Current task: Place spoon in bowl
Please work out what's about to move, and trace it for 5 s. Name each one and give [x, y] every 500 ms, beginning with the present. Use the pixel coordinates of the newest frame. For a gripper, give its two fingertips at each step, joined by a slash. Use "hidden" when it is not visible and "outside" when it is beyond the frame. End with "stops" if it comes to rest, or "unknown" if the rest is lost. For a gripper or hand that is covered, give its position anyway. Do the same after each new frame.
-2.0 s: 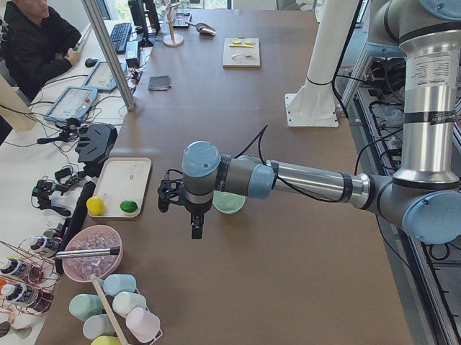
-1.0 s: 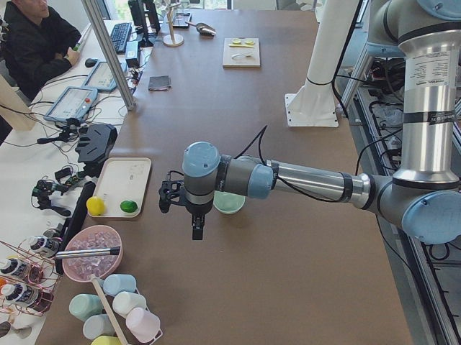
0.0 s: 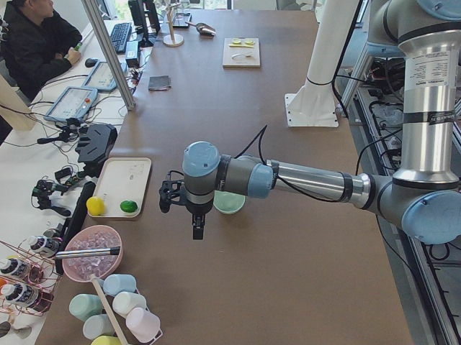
light green bowl: [228, 200] [228, 200] [228, 200] [228, 200] [228, 200] [228, 200] [228, 199] [229, 196] [229, 193] [227, 182] [218, 153]
left gripper: [198, 239]/[198, 236] [196, 237]/[196, 234] [194, 235]/[194, 231] [193, 230]/[194, 226] [195, 220]/[197, 213] [200, 217]/[202, 208] [207, 223]/[210, 214] [212, 222]/[214, 214] [216, 221]/[218, 215] [216, 210]/[217, 205] [207, 177]/[208, 173]

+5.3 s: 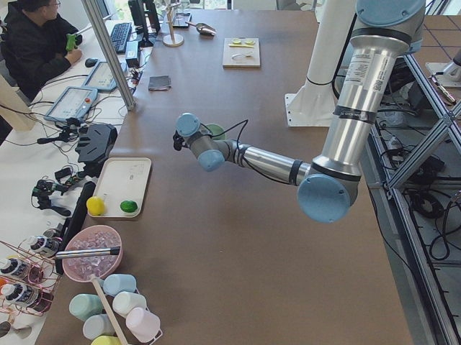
light green bowl: [212, 135] [215, 121] [217, 108] stops
left gripper: [201, 157]/[202, 154] [208, 139]/[208, 135] [215, 120]/[215, 117] [212, 113]/[212, 109] [203, 115]/[203, 111] [193, 119]/[193, 115] [181, 126]/[182, 121] [177, 127]/[178, 123] stops
right gripper: outside outside outside outside outside [227, 20]/[227, 18] [232, 39]/[232, 36] [235, 51]/[235, 48] [237, 57]/[237, 55] stops

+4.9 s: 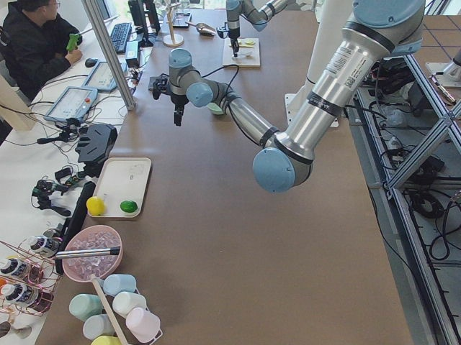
white spoon: [242, 55] [235, 53] [215, 66] hidden hidden hidden hidden [210, 105] stops
left gripper: [177, 126]/[178, 122] [175, 126]/[176, 123] [171, 137]/[172, 133] [170, 142]/[171, 138] [169, 145]/[170, 142] [169, 149]/[169, 145] [165, 151]/[166, 147] [161, 153]/[161, 149] [158, 173]/[159, 169] [162, 196]/[163, 192] [172, 214]/[172, 211]
right gripper: [236, 57]/[236, 55] [226, 55]/[226, 53] [206, 66]/[206, 65] [202, 78]/[202, 76] [203, 90]/[203, 88] [204, 102]/[204, 99] [197, 82]/[198, 79] [189, 56]/[190, 53] [190, 29]/[191, 26] outside outside

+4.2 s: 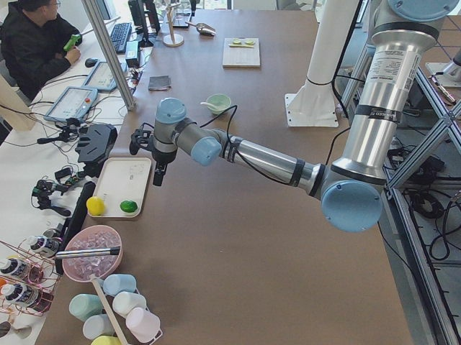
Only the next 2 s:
left gripper: [157, 185]/[158, 182] [167, 204]/[167, 201] [176, 222]/[177, 219] [186, 241]/[186, 238] [187, 242]/[187, 239]

